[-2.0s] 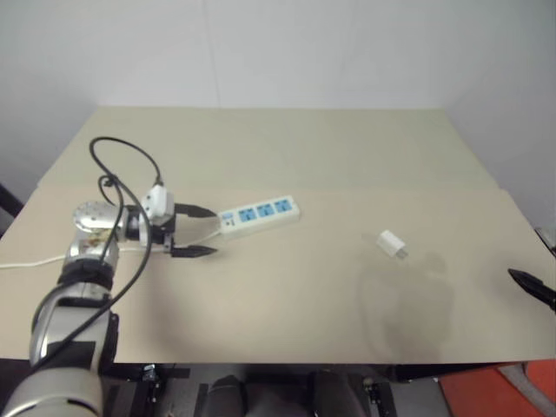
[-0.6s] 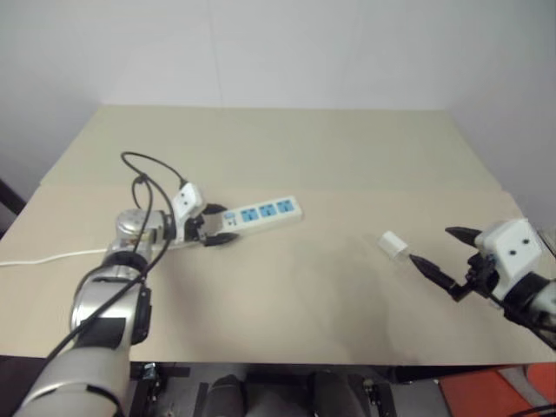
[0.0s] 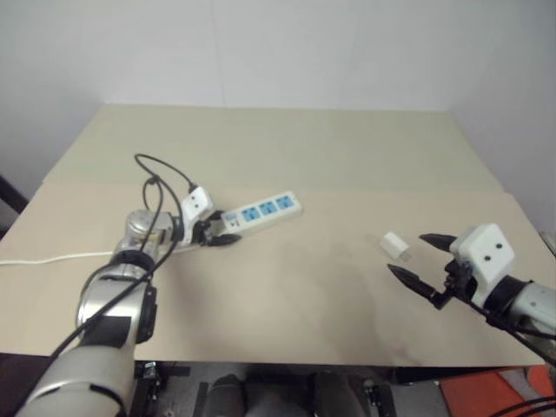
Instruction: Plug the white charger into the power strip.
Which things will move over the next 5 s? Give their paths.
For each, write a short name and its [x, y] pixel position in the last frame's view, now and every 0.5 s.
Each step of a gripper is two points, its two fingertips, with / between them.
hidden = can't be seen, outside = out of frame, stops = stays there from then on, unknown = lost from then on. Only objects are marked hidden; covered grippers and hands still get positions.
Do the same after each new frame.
white power strip with blue sockets: [262, 215] [278, 232] [287, 244] [285, 244] [284, 244] [284, 244] [283, 244] [283, 243] [284, 241] [290, 250] [296, 256]
left gripper: [228, 214]/[242, 237] [241, 221]/[248, 251] [249, 231]/[256, 262] [250, 227]/[257, 260] [246, 224]/[253, 254] [252, 228]/[258, 257] [255, 228]/[260, 259] [255, 229]/[260, 258] [250, 231]/[259, 258] [255, 236]/[262, 265] [262, 240]/[265, 271]
right gripper: [387, 264]/[419, 236] [382, 268]/[414, 242] [375, 268]/[407, 243] [379, 271]/[411, 246] [385, 273]/[417, 247] [390, 274]/[421, 248] [389, 278]/[421, 252] [388, 279]/[420, 253] [388, 277]/[419, 252] [393, 268]/[424, 243] [404, 252]/[434, 230]

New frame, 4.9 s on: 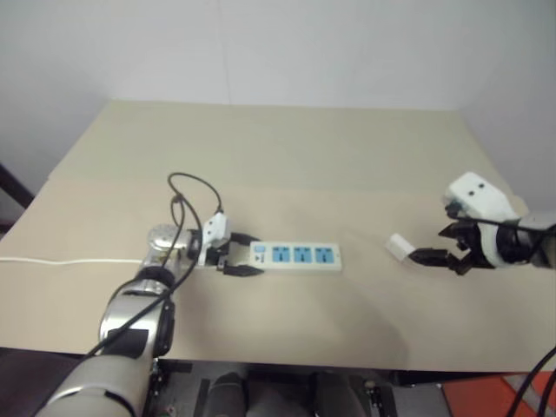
white charger: [401, 248] [403, 248] [402, 248] [400, 247] [400, 244] [389, 224] [351, 211] [312, 214] [297, 222] [283, 230] [274, 235]
right gripper: [407, 256]/[438, 234] [391, 235]/[416, 215] [384, 244]/[406, 224] [381, 248]/[403, 228] [384, 246]/[398, 231] [375, 227]/[386, 212] [340, 213]/[350, 199] [303, 214]/[311, 202] [289, 223]/[296, 210] [275, 231]/[281, 218] [267, 236]/[272, 224]

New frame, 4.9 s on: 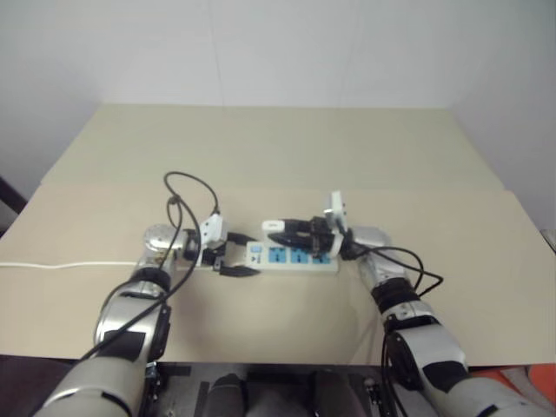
right gripper: [267, 235]/[272, 224] [268, 236]/[273, 224] [269, 236]/[274, 224] [265, 238]/[270, 225] [267, 240]/[272, 229] [268, 242]/[274, 230] [273, 243]/[277, 231] [274, 245]/[278, 232] [272, 247]/[276, 233] [272, 248]/[276, 232] [280, 252]/[283, 231]

